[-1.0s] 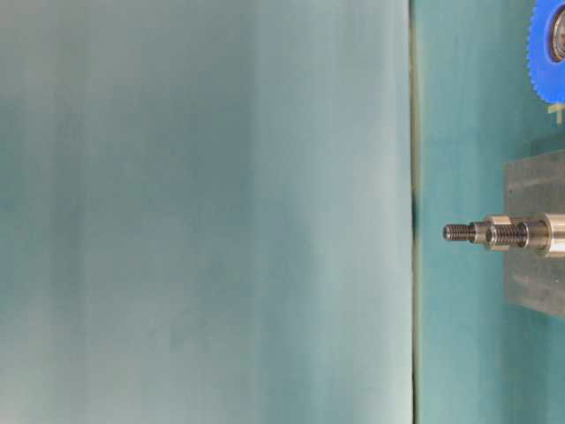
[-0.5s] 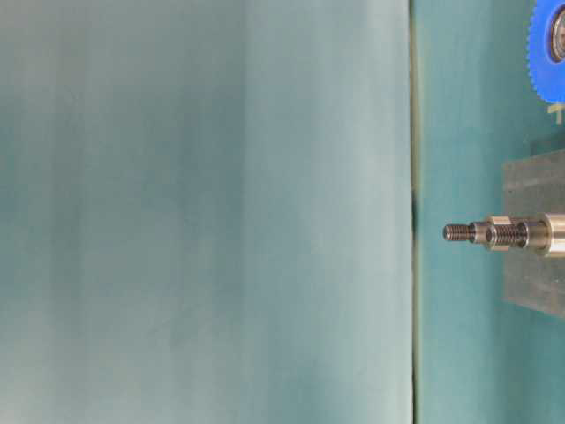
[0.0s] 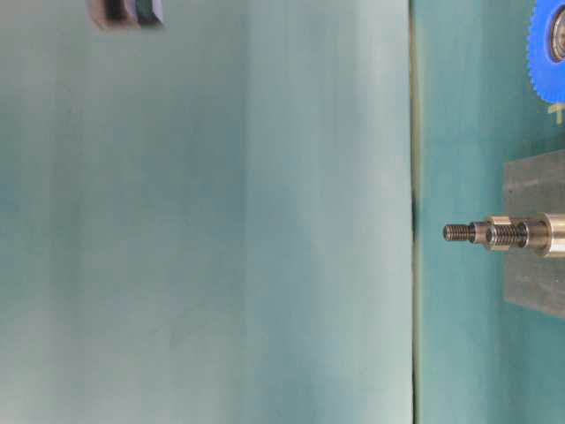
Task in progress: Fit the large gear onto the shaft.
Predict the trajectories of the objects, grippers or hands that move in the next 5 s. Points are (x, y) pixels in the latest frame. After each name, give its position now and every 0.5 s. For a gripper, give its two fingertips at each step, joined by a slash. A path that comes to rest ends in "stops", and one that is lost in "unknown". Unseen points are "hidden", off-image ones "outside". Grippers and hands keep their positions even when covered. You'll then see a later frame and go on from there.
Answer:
large blue gear: (563, 40) (563, 40) (563, 40) (563, 40) (563, 40) (563, 38) (556, 41) (494, 85) (423, 181) (431, 232) (437, 231)
robot's right gripper: outside (492, 24)/(481, 28) (553, 38)/(507, 47) outside/(531, 52) outside/(537, 46) outside/(545, 34) outside/(555, 31) (484, 76)/(464, 78) (406, 200)/(395, 190) (420, 241)/(408, 230) (423, 232)/(411, 222)

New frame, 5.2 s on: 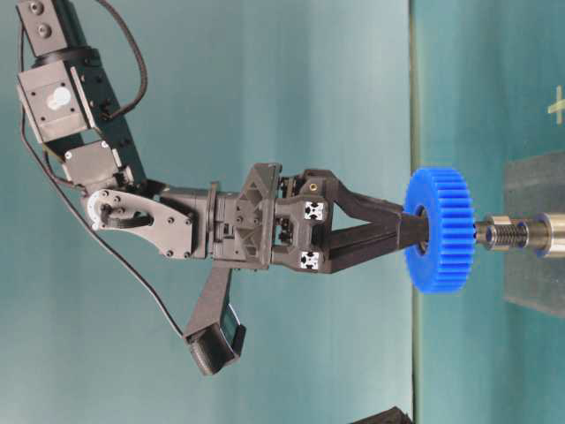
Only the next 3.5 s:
large blue gear: (440, 231) (443, 230) (442, 232) (450, 234) (473, 233) stops
robot's right gripper: (423, 233)/(411, 222) (426, 232)/(414, 223) (427, 234)/(415, 224) (426, 237)/(414, 226) (435, 237)/(420, 223) (424, 229)/(410, 217) (431, 230)/(415, 220) (456, 231)/(437, 220)

